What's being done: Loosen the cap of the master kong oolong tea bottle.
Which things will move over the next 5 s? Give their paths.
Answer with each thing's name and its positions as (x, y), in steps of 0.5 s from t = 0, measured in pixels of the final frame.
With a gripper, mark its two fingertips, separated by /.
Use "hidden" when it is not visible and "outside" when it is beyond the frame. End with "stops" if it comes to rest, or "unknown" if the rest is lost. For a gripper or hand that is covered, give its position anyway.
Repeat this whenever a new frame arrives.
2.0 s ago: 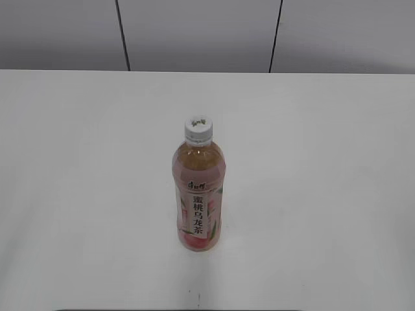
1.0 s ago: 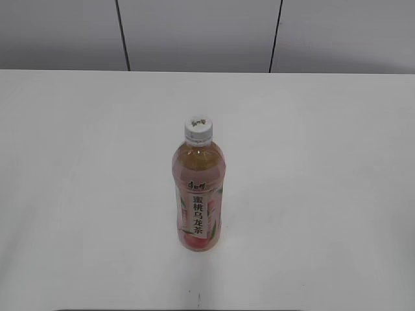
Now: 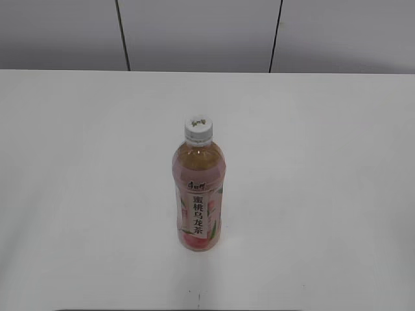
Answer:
robot's left gripper: outside outside outside outside/(12, 34) (49, 55)/(81, 63) (46, 90)/(76, 93) (84, 122)/(109, 134) (125, 145)/(143, 171) (131, 148)/(153, 184) (151, 176)/(170, 207) (169, 158)/(187, 190)

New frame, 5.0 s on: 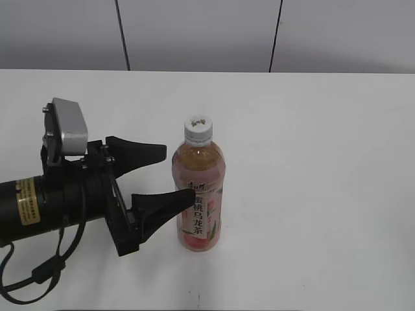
robot's left gripper: (172, 157)/(190, 189) (184, 143)/(203, 174) (189, 158)/(207, 187) (198, 154)/(216, 183) (212, 159)/(229, 191) (213, 158)/(229, 182) stops

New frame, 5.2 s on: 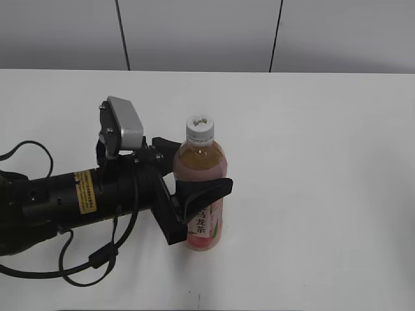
robot's right gripper: outside outside (411, 110)/outside (348, 79)/(374, 67) (275, 92)/(300, 77) (245, 107)/(270, 88) (221, 119)/(245, 103) (182, 97)/(209, 87) (182, 111)/(209, 96) (178, 112)/(207, 97) (175, 114)/(209, 96)

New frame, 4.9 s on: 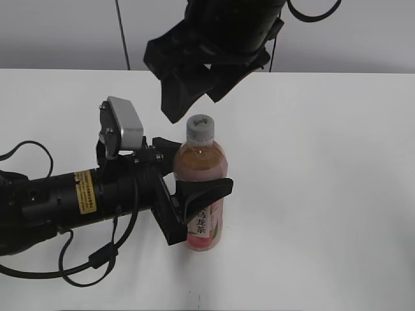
robot's right gripper: (175, 113)/(209, 96) (176, 118)/(210, 100) (178, 123)/(211, 105) (187, 138)/(219, 119) (188, 135)/(214, 120) (191, 131)/(208, 121) (183, 134)/(210, 120) (184, 134)/(208, 121) (191, 132)/(207, 121) (196, 134)/(203, 118) (203, 135)/(195, 116)

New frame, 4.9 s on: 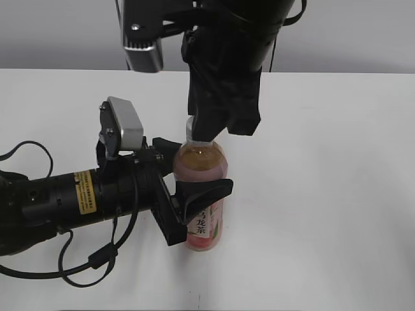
robot's right gripper: (202, 135)/(197, 116) (208, 134)/(191, 117) (205, 131)/(187, 122) (198, 143)/(172, 119) (194, 147)/(193, 107) (180, 131)/(204, 100) (185, 130)/(222, 109) (178, 151)/(211, 133) (183, 140)/(215, 123) (183, 131)/(211, 116) (181, 131)/(207, 117)

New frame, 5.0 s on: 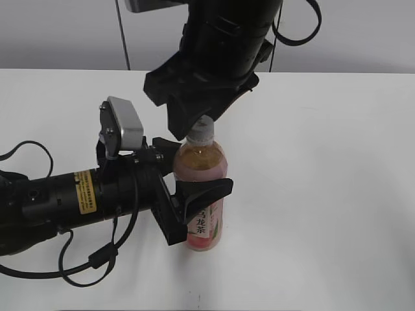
robot's right gripper: (180, 132)/(206, 117) (177, 129)/(208, 112) (185, 139)/(214, 121) (192, 135)/(208, 124) (197, 138)/(204, 121) (204, 139)/(197, 119) (210, 136)/(191, 120) (212, 132)/(188, 122) (211, 129)/(186, 124) (211, 126)/(186, 122) (211, 125)/(186, 121)

